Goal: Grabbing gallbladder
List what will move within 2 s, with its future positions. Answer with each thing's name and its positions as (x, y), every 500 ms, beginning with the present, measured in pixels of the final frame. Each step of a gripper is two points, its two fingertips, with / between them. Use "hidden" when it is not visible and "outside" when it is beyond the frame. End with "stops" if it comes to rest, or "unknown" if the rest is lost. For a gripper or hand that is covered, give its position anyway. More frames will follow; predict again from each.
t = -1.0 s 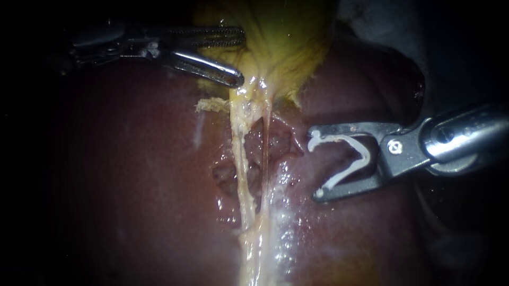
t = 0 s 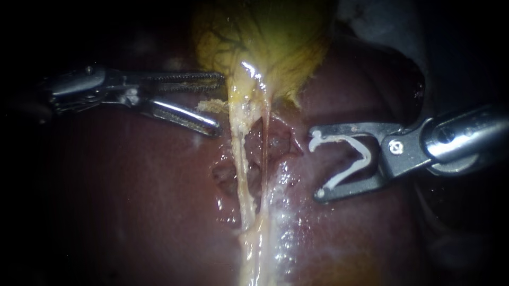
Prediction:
left gripper: (225, 80)/(219, 130) (231, 90)/(225, 127) (235, 98)/(235, 115) (237, 106)/(236, 116) (212, 90)/(211, 98)

